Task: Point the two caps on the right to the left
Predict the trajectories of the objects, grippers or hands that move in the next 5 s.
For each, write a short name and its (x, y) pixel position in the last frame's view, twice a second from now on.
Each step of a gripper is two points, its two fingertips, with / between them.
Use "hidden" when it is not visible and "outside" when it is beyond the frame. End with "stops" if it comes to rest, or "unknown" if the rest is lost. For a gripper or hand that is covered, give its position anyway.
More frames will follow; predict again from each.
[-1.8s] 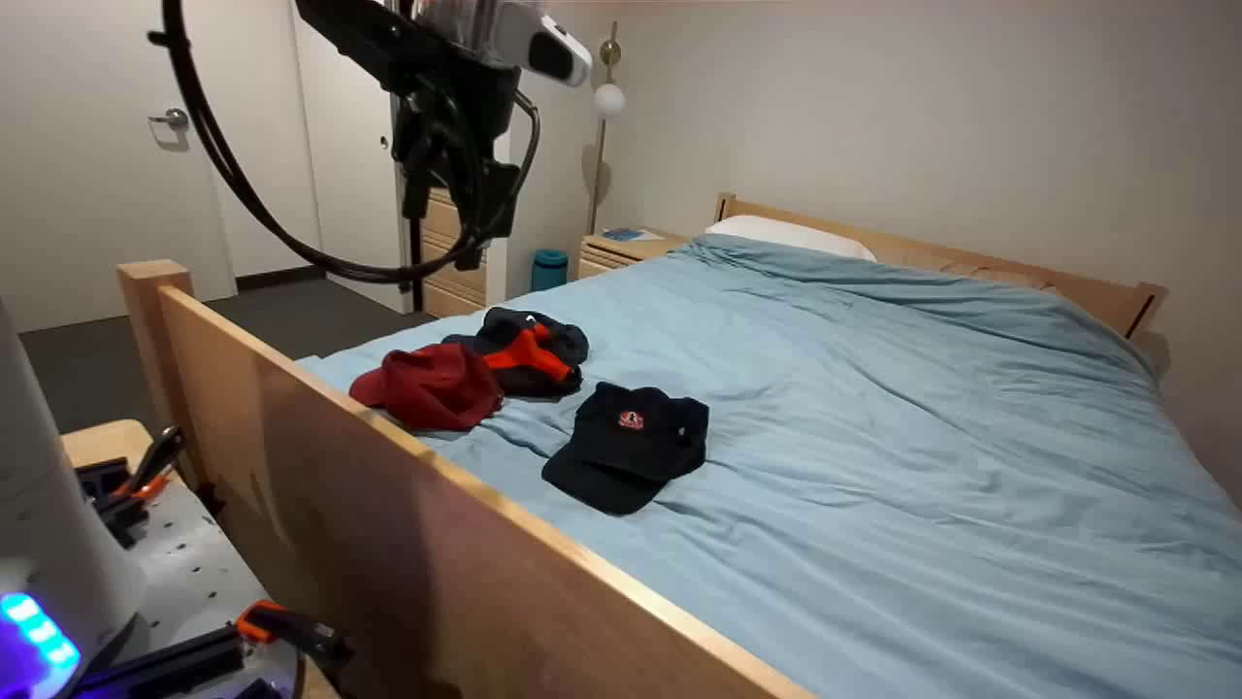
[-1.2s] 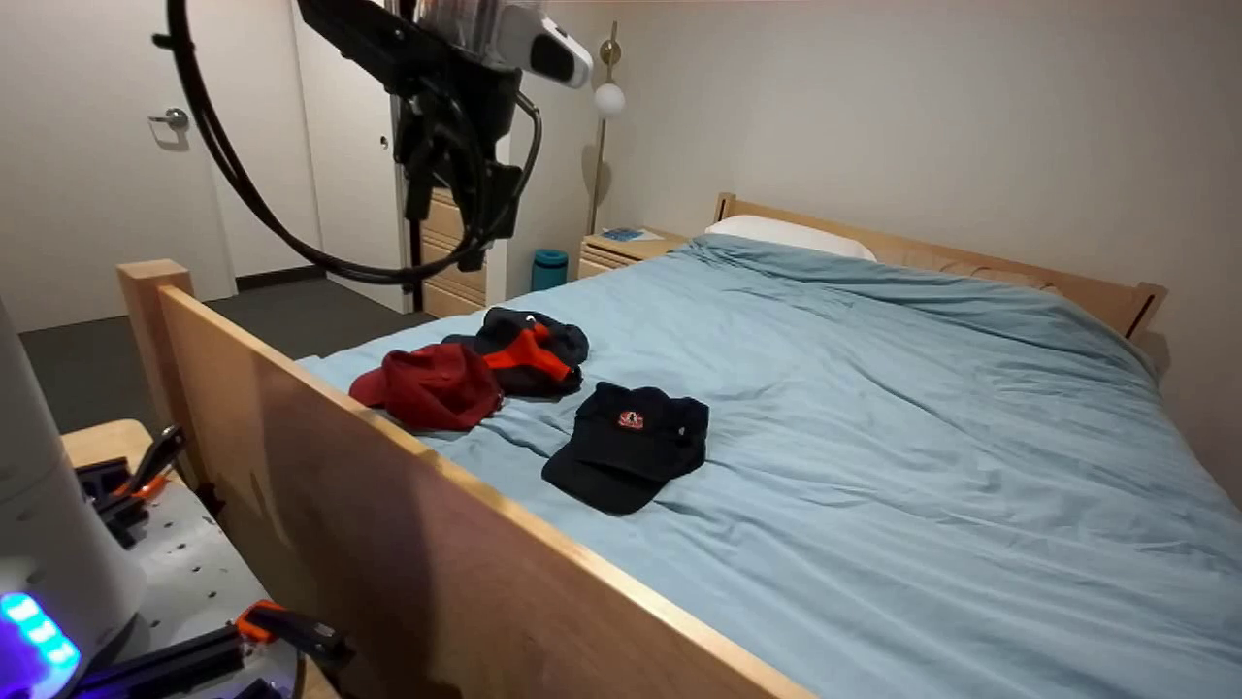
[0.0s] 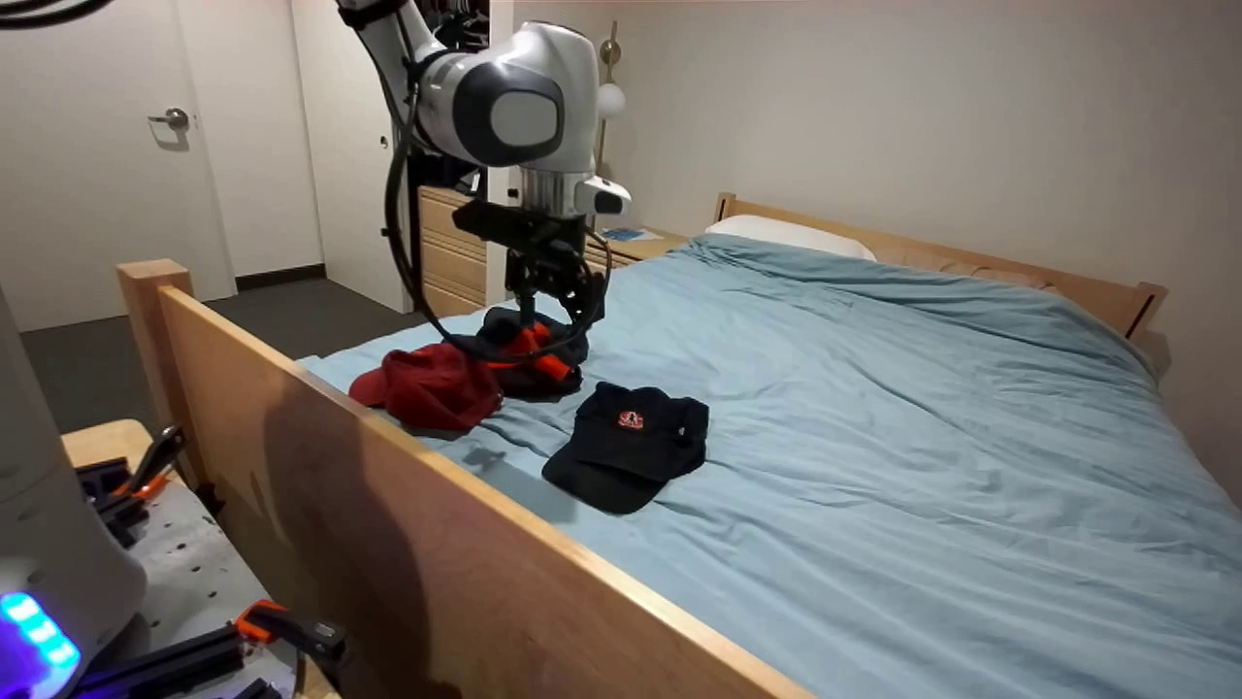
black cap with red logo: (633, 431) (633, 431) (633, 431) (633, 431) (633, 431) (635, 411) (642, 373) (642, 400) stops
gripper: (576, 346)/(530, 325) (578, 349)/(532, 326) (608, 384)/(562, 362) (633, 402)/(588, 385) (623, 402)/(600, 393) (612, 390)/(611, 389) (640, 299)/(639, 298) (639, 299)/(637, 297) (645, 319)/(621, 308) (641, 342)/(595, 330) (641, 370)/(596, 358)

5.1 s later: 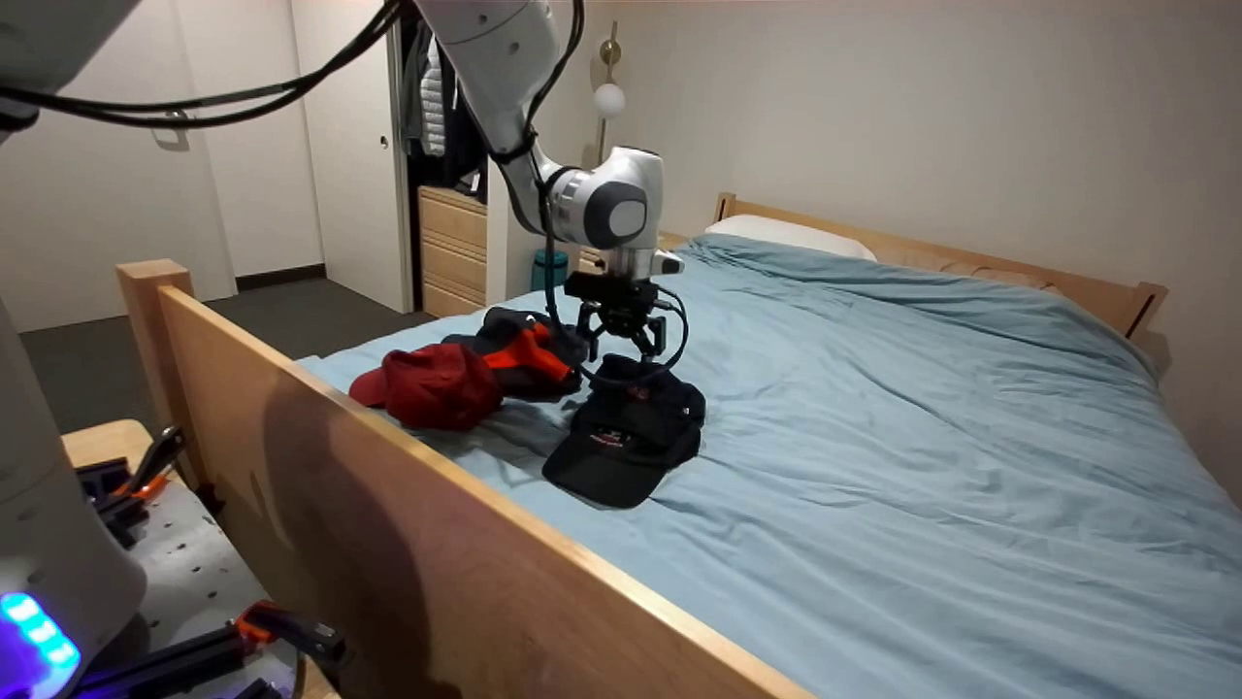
black cap with red logo: (640, 404) (640, 404) (651, 397) (659, 361) (673, 386) (673, 386) (673, 386) (673, 387) (673, 391) (671, 391) (658, 386)
gripper: (641, 373)/(596, 361) (635, 381)/(605, 373) (632, 370)/(626, 367) (663, 308)/(661, 307) (670, 312)/(669, 311) (688, 341)/(674, 336) (691, 377)/(666, 360) (684, 388)/(656, 362) (673, 405)/(642, 380) (669, 404)/(649, 389) (662, 390)/(655, 386)

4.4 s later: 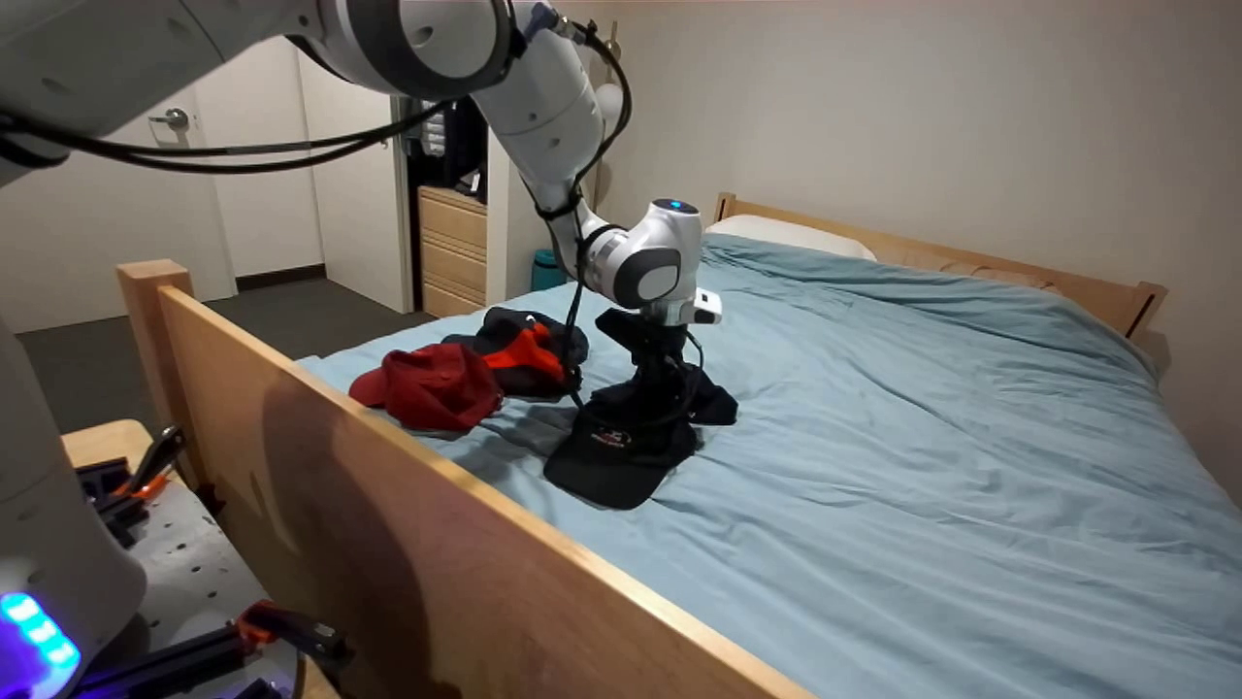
black cap with red logo: (673, 392) (661, 387) (648, 383) (636, 378) (635, 379) (657, 393) (652, 392) (651, 390) (658, 389) (677, 384) (680, 377)
gripper: (670, 405)/(648, 389) (663, 395)/(654, 388) (652, 375)/(651, 373) (615, 362)/(614, 361) (618, 362)/(618, 361) (645, 377)/(646, 376) (629, 375)/(631, 374) (636, 373)/(638, 372) (639, 379)/(642, 379) (665, 368)/(668, 367) (673, 348)/(676, 347)

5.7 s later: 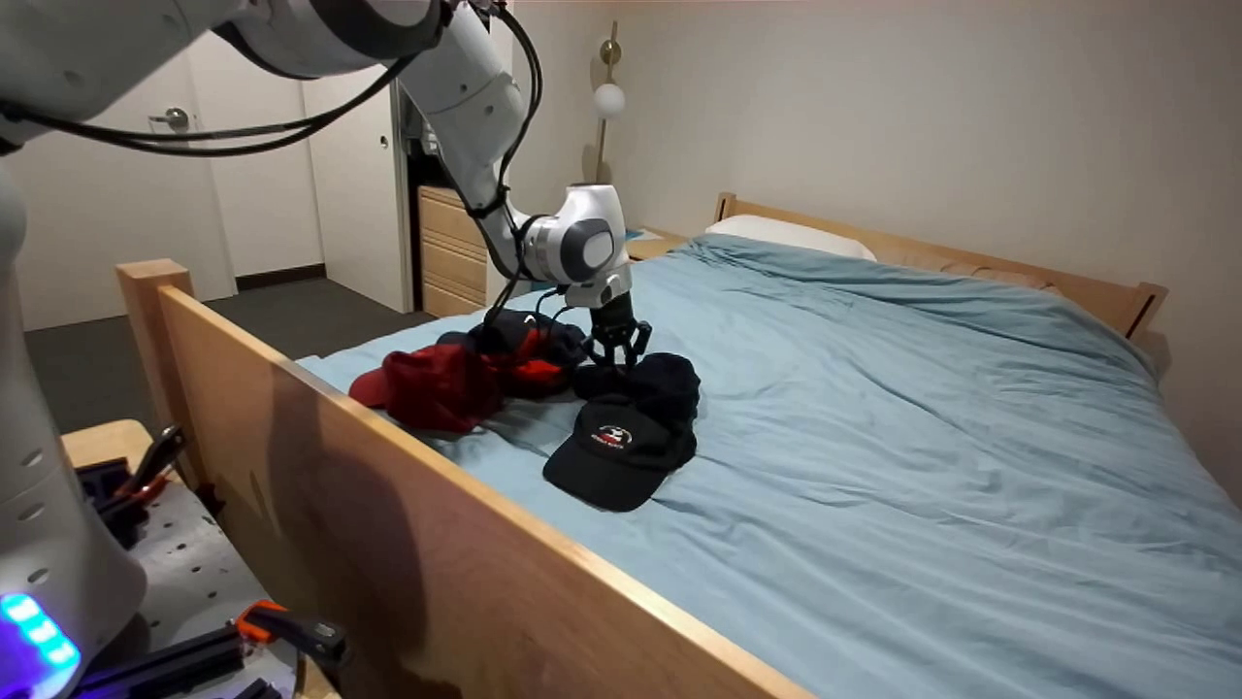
gripper: (616, 380)/(630, 376) (630, 346)/(656, 329) (621, 316)/(644, 292) (594, 317)/(609, 296) (619, 313)/(616, 298) (626, 327)/(616, 315) (638, 377)/(616, 362) (649, 400)/(612, 382) (636, 436)/(594, 415) (630, 453)/(585, 432) (619, 453)/(596, 442)

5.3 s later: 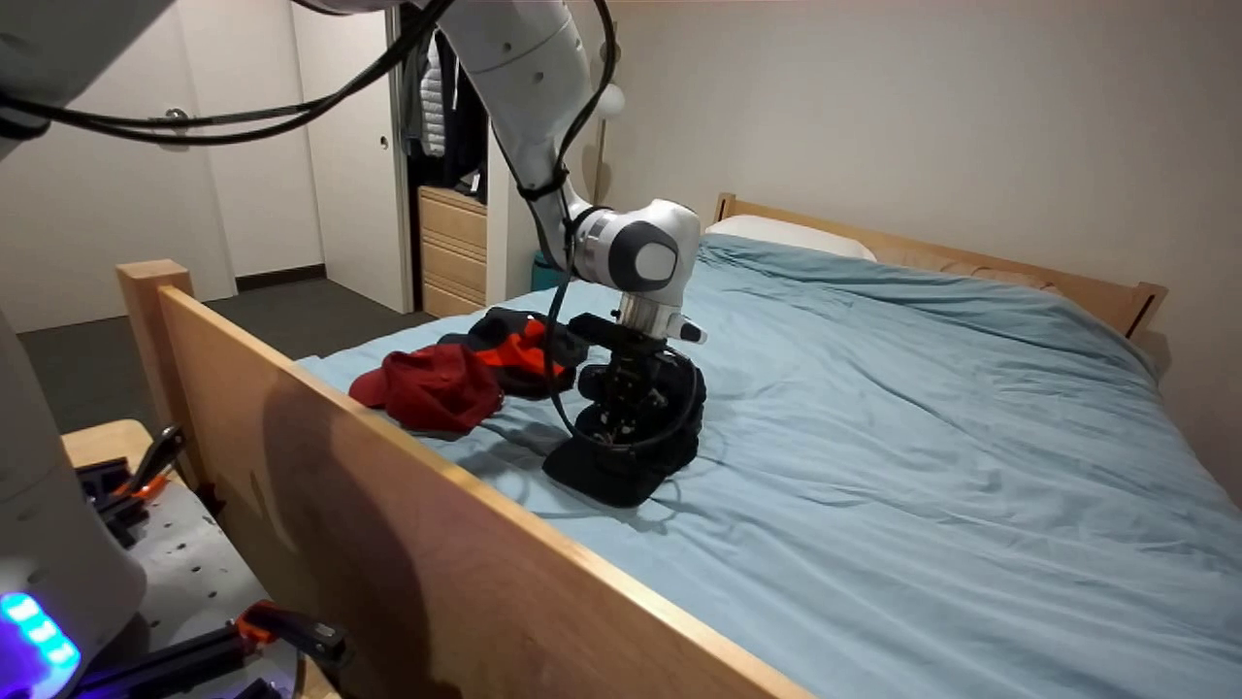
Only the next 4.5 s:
black cap with white and red logo: (621, 450) (609, 434) (585, 414) (569, 420) (567, 431) (580, 432) stops
gripper: (618, 445)/(608, 440) (606, 419)/(605, 418) (570, 384)/(570, 382) (556, 395)/(556, 394) (551, 409)/(552, 408) (575, 401)/(577, 400) (573, 407)/(589, 404) (581, 358)/(606, 348) (572, 294)/(582, 288) (544, 262)/(538, 258)

